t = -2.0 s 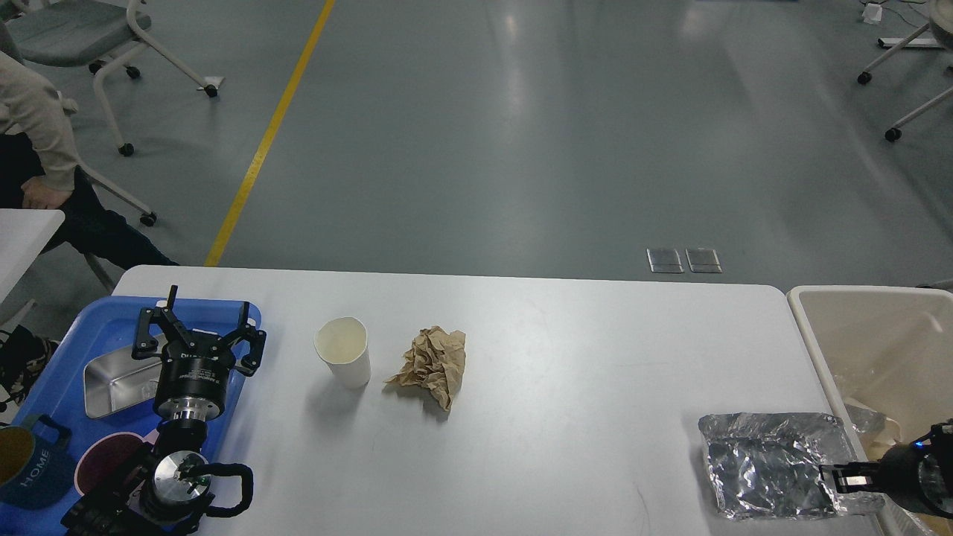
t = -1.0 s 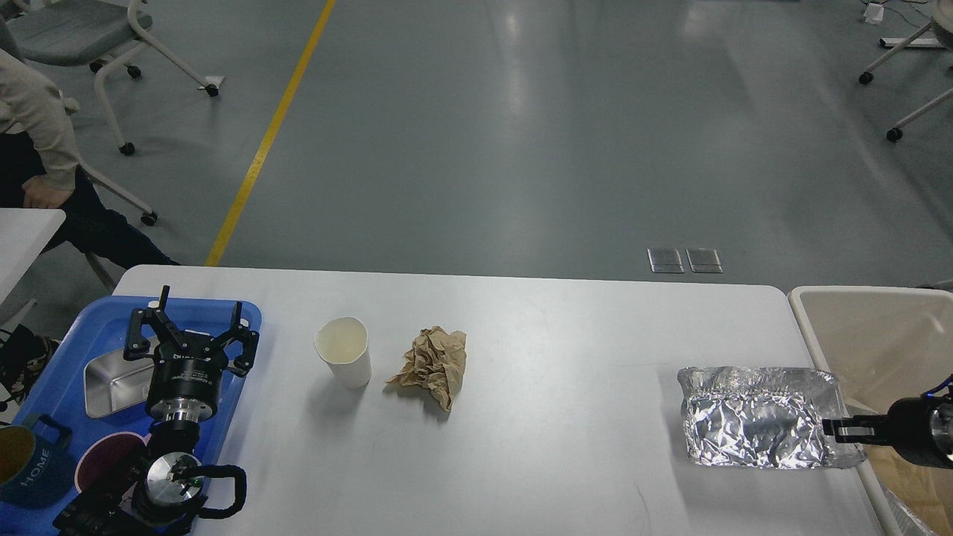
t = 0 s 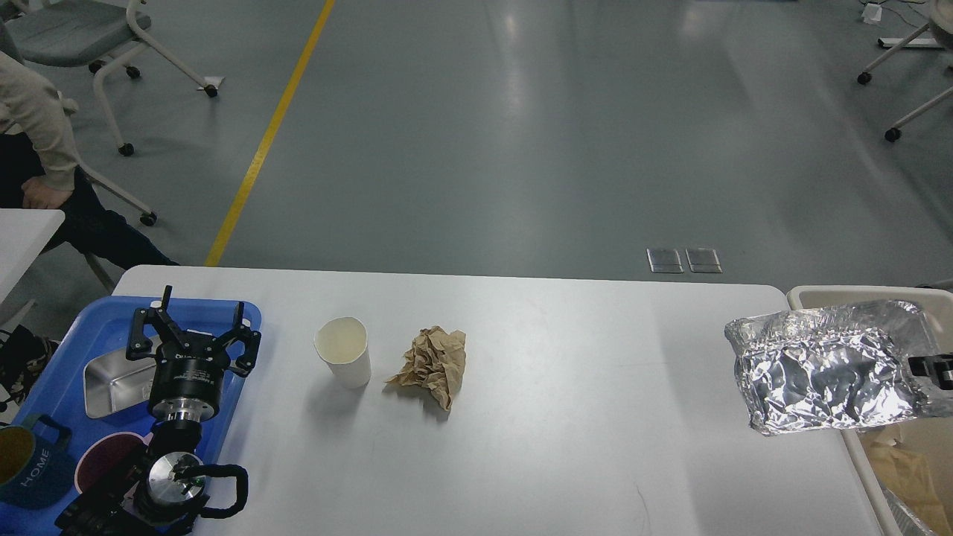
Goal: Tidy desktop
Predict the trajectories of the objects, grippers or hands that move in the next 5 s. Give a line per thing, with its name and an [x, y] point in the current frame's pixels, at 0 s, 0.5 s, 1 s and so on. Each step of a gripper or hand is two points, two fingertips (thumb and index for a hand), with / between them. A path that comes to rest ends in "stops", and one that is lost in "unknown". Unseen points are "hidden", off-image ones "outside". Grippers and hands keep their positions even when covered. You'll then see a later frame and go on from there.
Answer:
aluminum foil tray: [840, 366] [742, 352] [649, 327] [601, 317] [571, 303] [569, 310] [562, 309] [560, 308] stops
robot's left gripper: [174, 288]/[238, 304] [171, 287]/[236, 303] [169, 286]/[234, 302] [167, 286]/[231, 302] [148, 287]/[215, 301] [124, 285]/[193, 300] [151, 250]/[204, 288] [138, 260]/[168, 311] [63, 275]/[64, 333] [59, 251]/[36, 303] [95, 266]/[59, 306]
robot's right gripper: [901, 361]/[901, 361] [789, 343]/[789, 343] [699, 317]/[699, 317] [645, 312]/[645, 312] [621, 307]/[621, 307] [618, 309]/[618, 309] [610, 309]/[610, 309] [606, 307]/[606, 307] stops

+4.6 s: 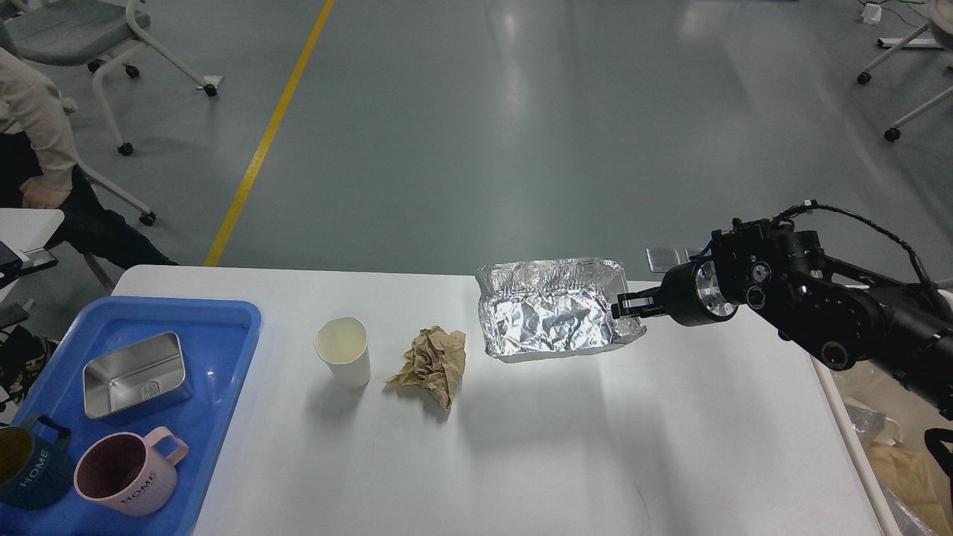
white paper cup: [344, 351] [344, 351] [344, 351] [344, 351] [344, 351] [345, 351] [342, 358] [322, 357] [318, 281] [314, 205] [378, 192]
robot's left gripper: [49, 251]/[22, 302] [112, 275]/[75, 312] [237, 303]/[192, 324] [318, 314]/[278, 339] [324, 318]/[289, 341] [331, 337]/[301, 356] [316, 350]/[316, 350] [299, 359]/[299, 359] [250, 290]/[250, 290] [210, 184]/[210, 184] [374, 166]/[374, 167]

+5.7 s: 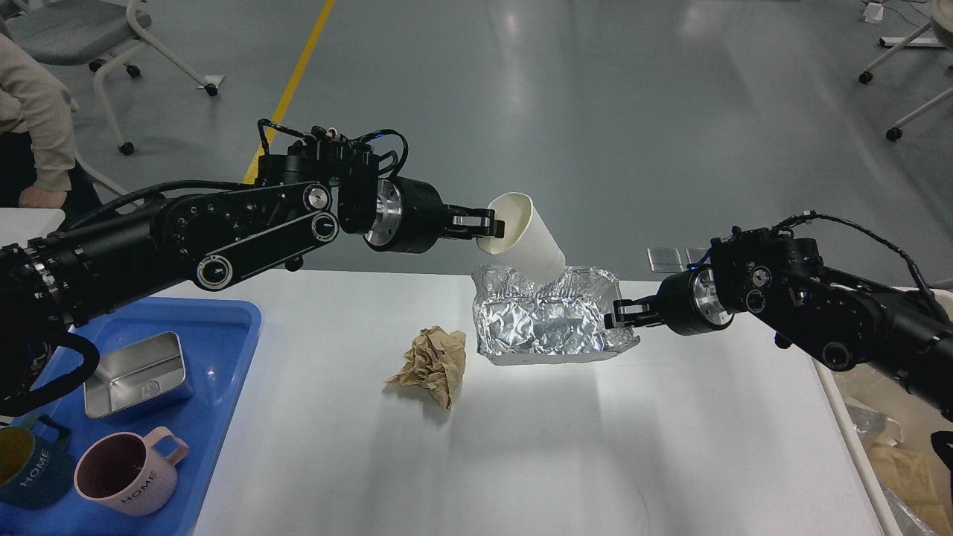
aluminum foil tray: [552, 316] [533, 310] [522, 314] [517, 314] [517, 314] [523, 316] [536, 321] [546, 324] [544, 328] stops
white paper cup: [523, 240] [530, 261] [526, 277] [521, 281] [540, 287] [551, 293] [564, 297] [573, 297] [573, 302] stops
robot's left gripper: [506, 225]/[505, 225] [526, 249]/[524, 249] [513, 259]/[511, 258] [506, 262]/[494, 260] [542, 259]/[503, 254] [561, 221]/[511, 225] [484, 167]/[437, 178] [362, 192]/[317, 202] [283, 258]/[237, 266] [294, 283]/[248, 292] [368, 331]/[326, 340]
robot's right gripper: [599, 317]/[599, 317] [568, 309]/[568, 309] [569, 309]/[569, 309] [569, 309]/[569, 309] [567, 309]/[567, 309] [571, 310]/[571, 310] [593, 319]/[593, 319] [597, 320]/[597, 320] stops

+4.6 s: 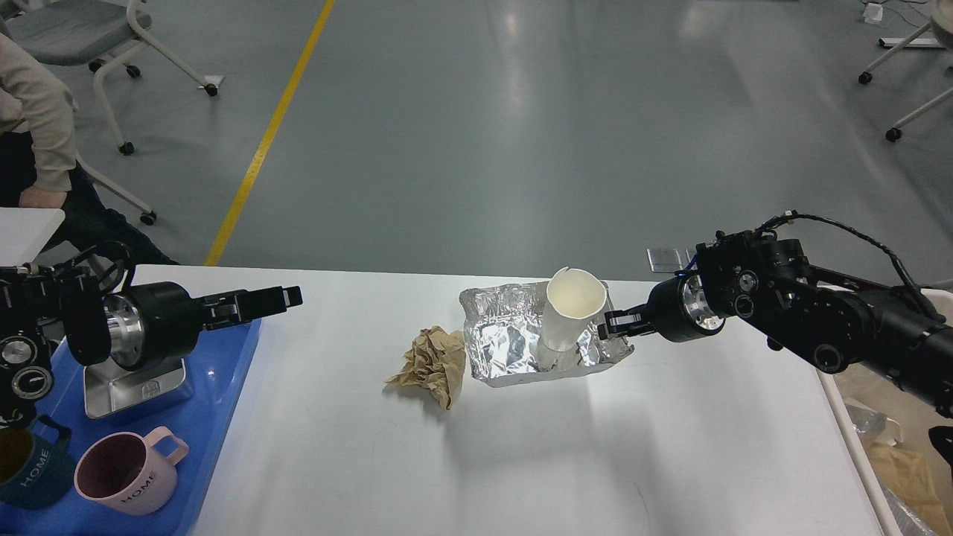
crumpled brown paper: [432, 366] [432, 366] [432, 366] [432, 366] [432, 366] [435, 365] [441, 365] [448, 365] [401, 334] [337, 291] [357, 246]
person's hand: [19, 197]/[24, 211] [19, 197]/[24, 211] [19, 197]/[24, 211] [21, 197]/[25, 211] [24, 195]/[28, 211] [43, 193]/[50, 211] [101, 182]/[107, 198] [172, 171]/[178, 188] [163, 173]/[168, 189] [137, 178]/[143, 194] [125, 182]/[131, 198]
robot's left gripper: [304, 287]/[259, 296] [376, 335]/[335, 343] [413, 364]/[373, 375] [426, 365]/[386, 378] [424, 354]/[384, 368] [441, 357]/[407, 367] [439, 368]/[431, 370] [441, 370]/[441, 370] [403, 340]/[403, 340] [327, 294]/[327, 294] [354, 249]/[354, 249]

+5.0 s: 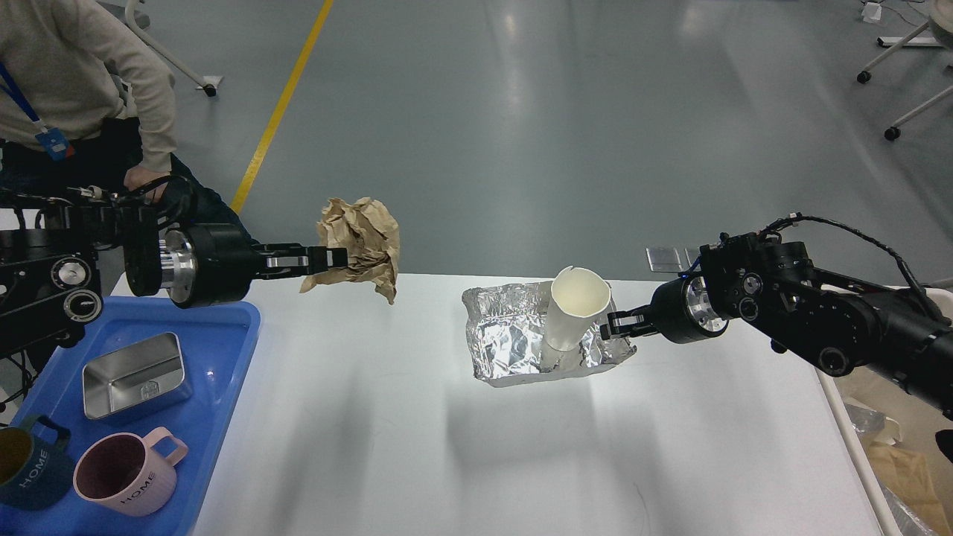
aluminum foil tray: [545, 333] [543, 333] [542, 333] [543, 334] [547, 336] [570, 324] [673, 270] [826, 240] [914, 282] [926, 344] hidden
white paper cup: [576, 308] [573, 308] [572, 308] [567, 309] [553, 313] [574, 301] [689, 247] [854, 226] [942, 278] [951, 330] hidden
crumpled brown paper: [356, 246] [417, 278] [472, 300] [496, 314] [497, 334] [519, 321] [627, 244] [794, 196] [897, 241] [918, 315] hidden
person's hand: [125, 182]/[131, 198] [124, 188]/[131, 207] [105, 213]/[120, 229] [92, 228]/[112, 243] [92, 228]/[112, 243] [92, 228]/[112, 243] [84, 224]/[102, 239] [31, 196]/[39, 211] outside outside [7, 217]/[0, 226]
robot's left gripper: [352, 249]/[352, 249] [420, 277]/[420, 277] [464, 302]/[463, 302] [504, 308]/[475, 306] [500, 240]/[456, 250] [384, 129]/[374, 178] [284, 155]/[310, 211] [216, 165]/[260, 215] [177, 163]/[225, 210] [151, 176]/[212, 212] [168, 208]/[229, 238]
robot's right gripper: [596, 329]/[596, 329] [593, 330]/[593, 330] [592, 331]/[592, 331] [593, 329]/[593, 329] [596, 328]/[596, 328] [629, 321]/[629, 321] [727, 283]/[727, 283] [878, 278]/[878, 278] outside outside outside

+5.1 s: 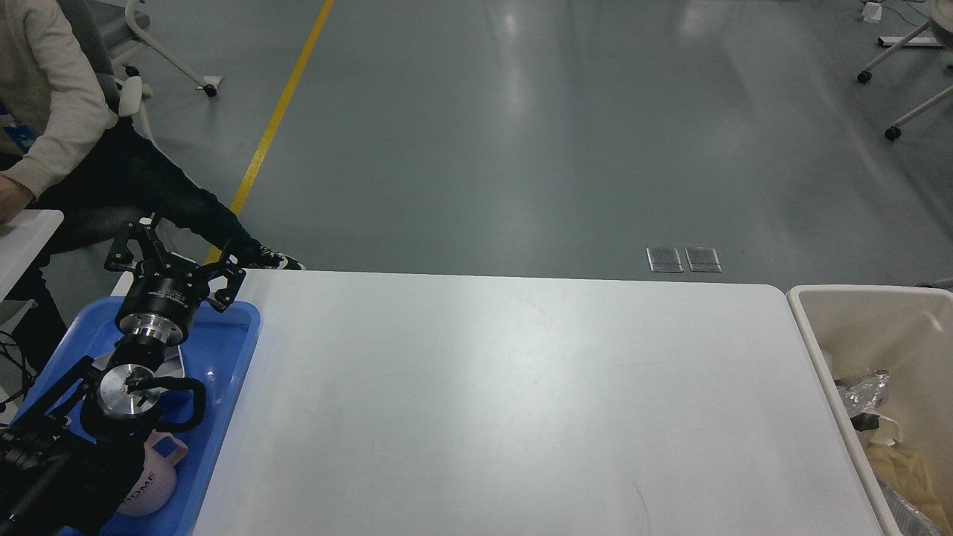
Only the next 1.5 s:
person's hand: [7, 217]/[0, 226] [16, 245]/[13, 267] [15, 250]/[5, 274] [17, 253]/[10, 275]
robot's left gripper: [166, 216]/[228, 244] [167, 232]/[230, 258] [152, 247]/[217, 270] [130, 254]/[200, 271]
robot's right gripper: outside [907, 204]/[862, 252] [796, 126]/[732, 161] [742, 151]/[681, 184]

